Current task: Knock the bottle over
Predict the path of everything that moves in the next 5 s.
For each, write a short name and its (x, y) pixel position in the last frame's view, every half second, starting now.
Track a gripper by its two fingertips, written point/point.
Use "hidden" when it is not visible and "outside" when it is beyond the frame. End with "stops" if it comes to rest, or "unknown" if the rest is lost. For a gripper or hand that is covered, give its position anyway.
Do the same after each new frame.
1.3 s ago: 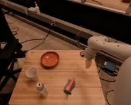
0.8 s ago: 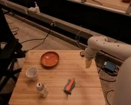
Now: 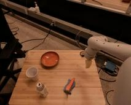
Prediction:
robot's right gripper: (87, 68)/(82, 55) (86, 66)/(83, 58) (84, 62)/(84, 61) (80, 66)/(80, 65) (72, 73)/(71, 72) (69, 75)/(68, 75) (69, 76)/(68, 75) (65, 79)/(65, 78) (59, 86)/(58, 85) (54, 93)/(53, 93) (53, 94)/(53, 93)

